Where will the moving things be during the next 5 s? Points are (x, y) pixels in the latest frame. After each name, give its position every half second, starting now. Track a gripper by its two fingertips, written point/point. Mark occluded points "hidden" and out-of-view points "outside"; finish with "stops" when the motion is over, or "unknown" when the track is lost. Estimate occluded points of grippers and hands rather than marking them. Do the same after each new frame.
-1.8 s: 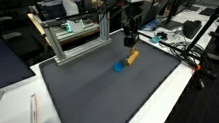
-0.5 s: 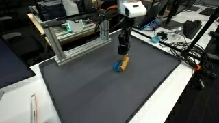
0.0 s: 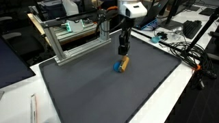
wooden roller: (124, 63) (123, 63) (123, 64) (122, 64) (122, 64) (122, 64) (121, 64) (121, 64) (120, 63) (119, 63) (118, 63)
gripper: (123, 50)/(126, 46) (123, 50)/(125, 46) (122, 50)/(124, 46) (122, 50)/(123, 46) (121, 50)/(123, 46) (121, 50)/(122, 46) (120, 50)/(121, 46) (120, 50)/(121, 46) (119, 50)/(120, 46) (118, 50)/(119, 46) (117, 50)/(118, 46)

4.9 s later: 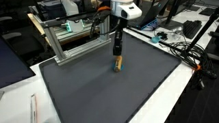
wooden roller: (118, 63) (117, 63) (117, 63) (116, 63) (116, 63) (116, 63) (115, 63) (115, 63) (114, 63) (111, 63) (101, 61)
gripper: (117, 50)/(118, 46) (116, 50)/(117, 46) (116, 50)/(117, 46) (116, 50)/(116, 46) (115, 50)/(116, 46) (115, 50)/(116, 46) (114, 50)/(115, 45) (114, 50)/(115, 45) (113, 50)/(114, 45) (112, 49)/(113, 45) (99, 49)/(101, 45)

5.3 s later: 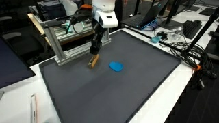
wooden roller: (94, 60) (94, 55) (106, 50) (116, 48) (118, 51) (119, 60) (119, 62) (119, 62) (119, 61) (118, 58) (117, 56)
gripper: (95, 49)/(98, 45) (91, 46)/(96, 42) (103, 35)/(110, 33) (115, 32)/(123, 32) (116, 35)/(124, 35) (117, 46)/(125, 46) (116, 50)/(124, 50) (117, 49)/(124, 49) (117, 48)/(125, 48) (117, 47)/(124, 47) (116, 46)/(123, 46)

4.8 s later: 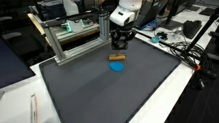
wooden roller: (117, 56) (116, 56) (114, 58) (115, 60) (117, 63) (117, 65) (118, 65) (118, 64) (115, 56) (114, 57) (114, 59)
gripper: (116, 46)/(123, 46) (115, 46)/(122, 46) (108, 46)/(115, 46) (115, 46)/(123, 46) (116, 50)/(124, 50) (116, 50)/(123, 51) (116, 51)/(124, 51) (116, 50)/(124, 50) (114, 45)/(121, 45) (113, 45)/(120, 45) (110, 47)/(118, 46)

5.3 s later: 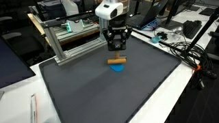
wooden roller: (117, 59) (120, 61) (120, 61) (120, 63) (120, 67) (120, 70) (117, 71) (112, 64) (108, 43) (104, 30) (100, 26)
gripper: (112, 46)/(120, 46) (117, 49)/(125, 48) (118, 48)/(126, 48) (119, 49)/(126, 50) (119, 51)/(126, 52) (118, 54)/(126, 55) (117, 57)/(125, 57) (106, 49)/(115, 48) (101, 22)/(110, 20) (97, 9)/(105, 7) (94, 4)/(101, 3)

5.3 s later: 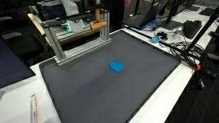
wooden roller: (98, 23) (97, 24) (95, 26) stops
gripper: (93, 5)/(99, 3) (92, 6)/(98, 5) (90, 10)/(95, 9) (89, 10)/(95, 9) (85, 8)/(97, 5) (86, 3)/(98, 1) outside outside (101, 8)/(111, 6) (95, 9)/(105, 7) (94, 9)/(105, 6)

